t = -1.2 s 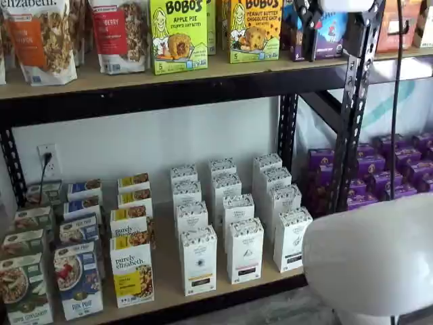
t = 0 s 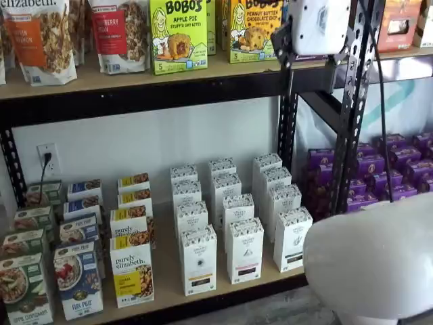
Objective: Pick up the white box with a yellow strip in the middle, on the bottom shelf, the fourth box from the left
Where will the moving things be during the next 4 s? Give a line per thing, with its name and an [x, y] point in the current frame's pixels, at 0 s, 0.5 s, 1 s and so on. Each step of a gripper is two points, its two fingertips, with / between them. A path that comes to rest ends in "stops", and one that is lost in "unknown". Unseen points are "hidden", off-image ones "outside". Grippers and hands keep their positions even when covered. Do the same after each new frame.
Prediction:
gripper: [287, 90]/[326, 88] [270, 120]/[306, 117] [247, 143]/[283, 138] [230, 162]/[263, 157] [218, 180]/[250, 175] [209, 198]/[239, 192] [201, 208]/[230, 201] [196, 210]/[224, 203] [191, 213]/[218, 206]

